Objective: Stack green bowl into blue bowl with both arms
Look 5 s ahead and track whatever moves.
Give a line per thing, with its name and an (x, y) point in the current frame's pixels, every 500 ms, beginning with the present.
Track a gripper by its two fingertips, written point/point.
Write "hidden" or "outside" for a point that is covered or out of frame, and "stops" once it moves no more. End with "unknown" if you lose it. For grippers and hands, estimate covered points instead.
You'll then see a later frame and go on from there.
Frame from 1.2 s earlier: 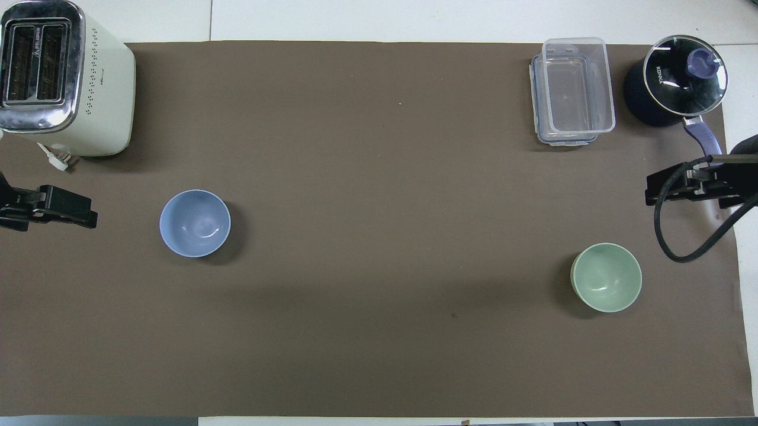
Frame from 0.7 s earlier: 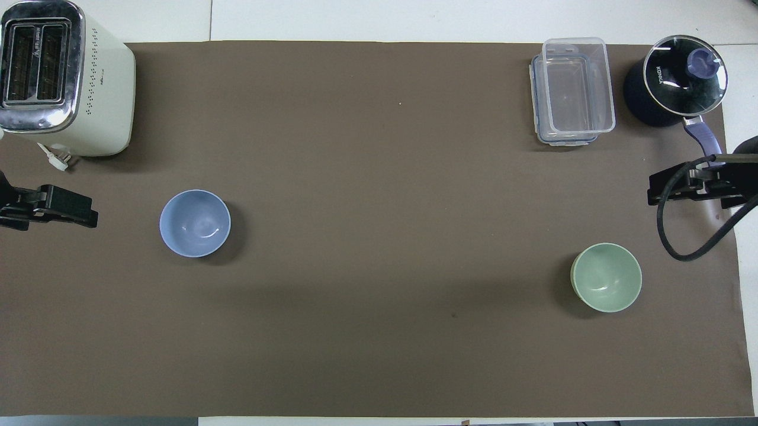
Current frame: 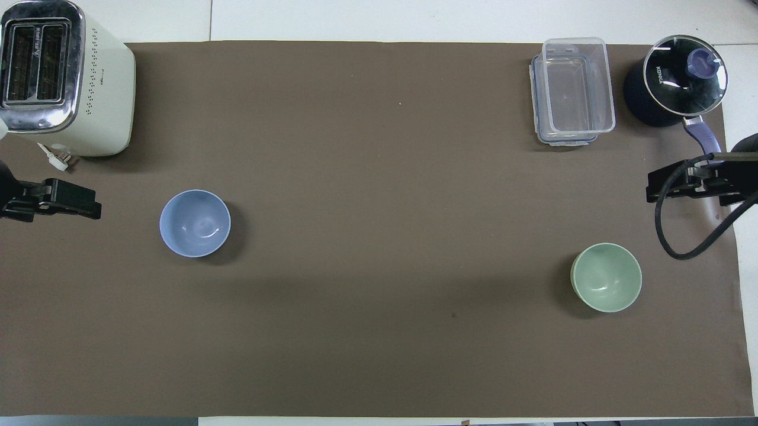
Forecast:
blue bowl: (195, 224) (195, 224) (195, 224) (196, 223) (243, 219) (352, 223) (382, 245) (379, 246) (379, 246) (379, 246) hidden
green bowl: (606, 277) (606, 277) (606, 277) (606, 277) (606, 277) (609, 273) (611, 260) (552, 254) (444, 258) (388, 234) (380, 238)
robot's left gripper: (93, 209)/(29, 213) (167, 214)/(121, 217) (182, 223)/(143, 223) (171, 228)/(161, 228) (186, 205)/(184, 205) (340, 238)/(337, 238) (353, 249)/(350, 250) (330, 218)/(291, 228) (169, 194)/(121, 200) (101, 197)/(38, 200) (97, 197)/(33, 200)
robot's right gripper: (722, 197)/(652, 194) (699, 208)/(636, 204) (685, 252)/(633, 252) (669, 264)/(623, 266) (659, 271)/(617, 273) (638, 274)/(627, 274) (649, 253)/(647, 253) (584, 248)/(583, 249) (478, 253)/(476, 253) (424, 234)/(422, 234) (411, 242)/(410, 242)

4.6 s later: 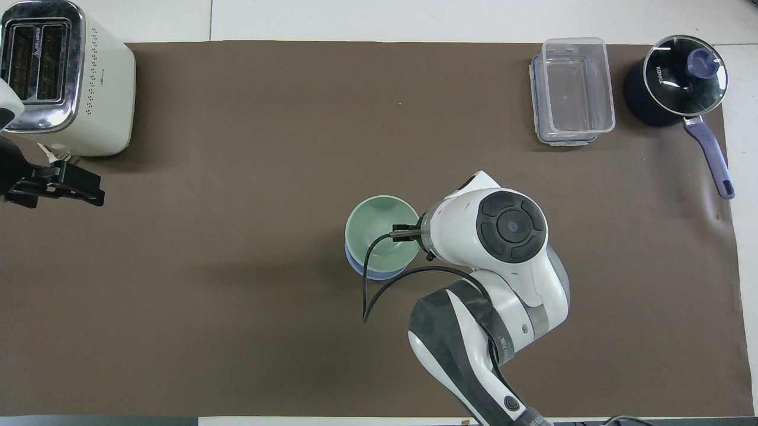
robot's right gripper: (420, 234)/(418, 234) (410, 244)/(408, 244) (410, 248)/(409, 247) (413, 246)/(411, 246) (420, 244)/(407, 244) (481, 225)/(434, 222) (580, 203)/(530, 196) (644, 190)/(589, 186) (690, 178)/(628, 176) (705, 179)/(639, 178) (705, 187)/(639, 187)

